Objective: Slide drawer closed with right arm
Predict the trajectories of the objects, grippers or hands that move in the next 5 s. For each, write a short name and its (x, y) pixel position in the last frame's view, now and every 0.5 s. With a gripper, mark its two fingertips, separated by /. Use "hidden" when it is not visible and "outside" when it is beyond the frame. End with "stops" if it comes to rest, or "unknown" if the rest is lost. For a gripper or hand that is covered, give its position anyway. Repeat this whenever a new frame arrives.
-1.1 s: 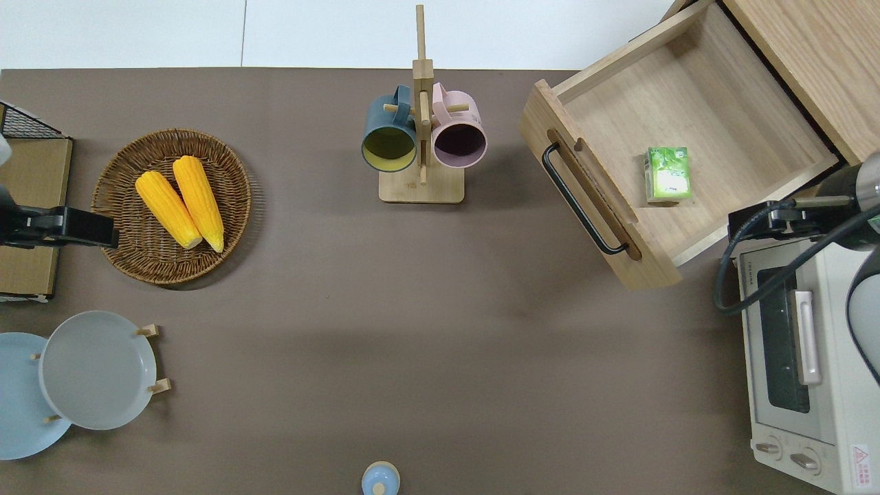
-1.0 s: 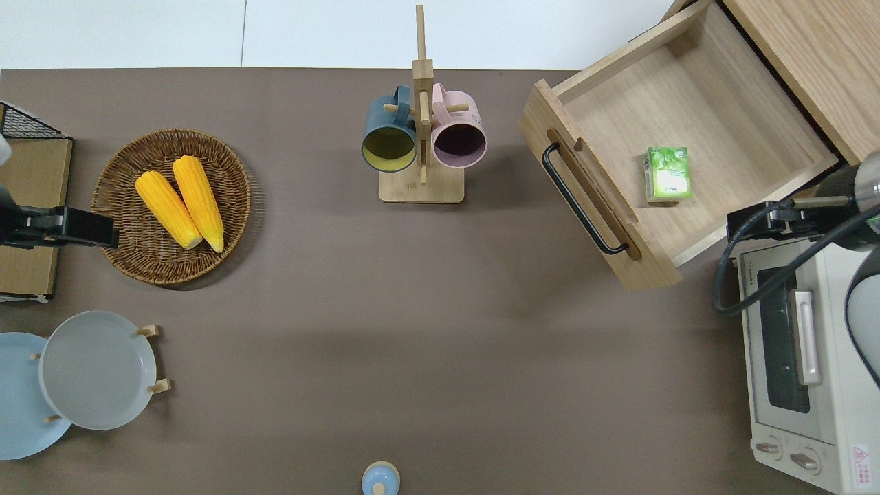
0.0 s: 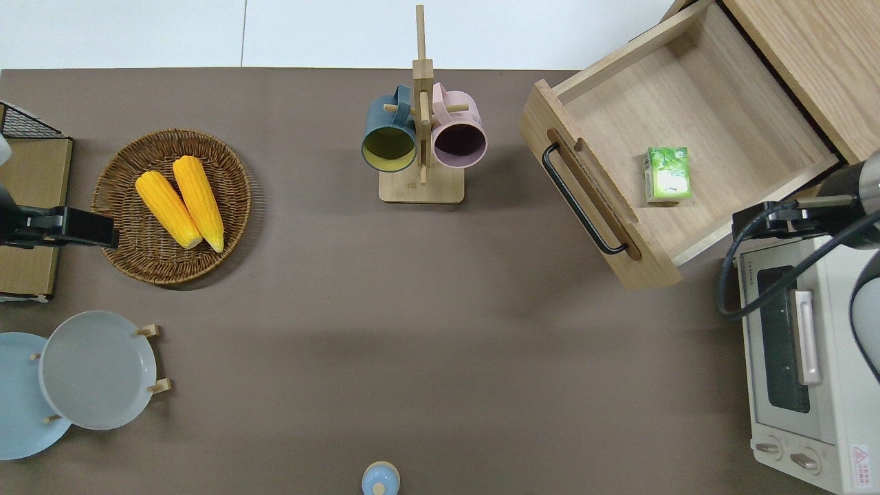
wooden drawer with black handle: (674, 146) (674, 146) (674, 146) (674, 146) (674, 146) (674, 146) (674, 146) (674, 146) (675, 145) (683, 140) (704, 128)
right gripper: (736, 216)/(736, 235) (755, 214)/(755, 234) (767, 212)/(767, 234) (695, 213)/(695, 234) (601, 206)/(598, 226) (540, 196)/(533, 215) (511, 190)/(506, 210) (516, 192)/(517, 214) (525, 186)/(528, 208) (547, 171)/(551, 193) (579, 154)/(584, 176)

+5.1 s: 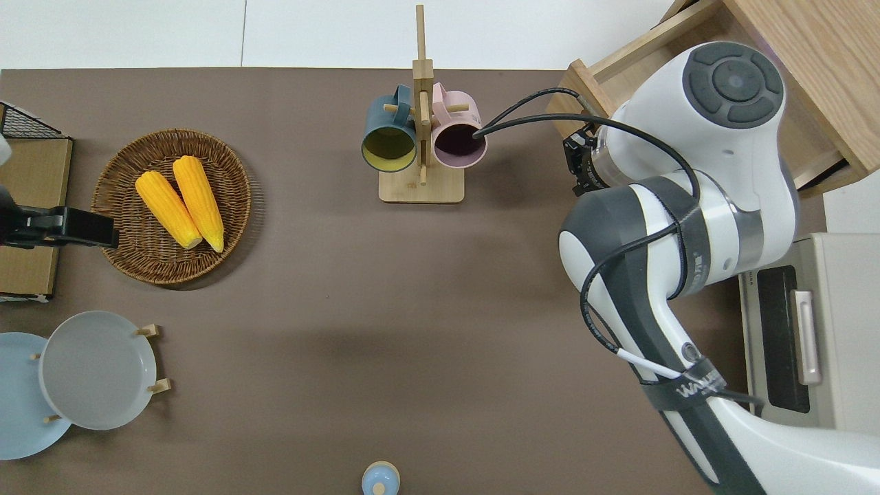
wooden drawer with black handle: (707, 127) (740, 106) (765, 92) (786, 80) (806, 70) (821, 62) stops
right gripper: (583, 151)/(588, 173) (623, 141)/(628, 163) (656, 133)/(660, 155) (685, 125)/(689, 147) (712, 118)/(716, 140) (728, 116)/(732, 138) (711, 122)/(715, 144) (692, 128)/(697, 152) (674, 135)/(678, 159) (712, 177)/(714, 200) (760, 225)/(760, 247)

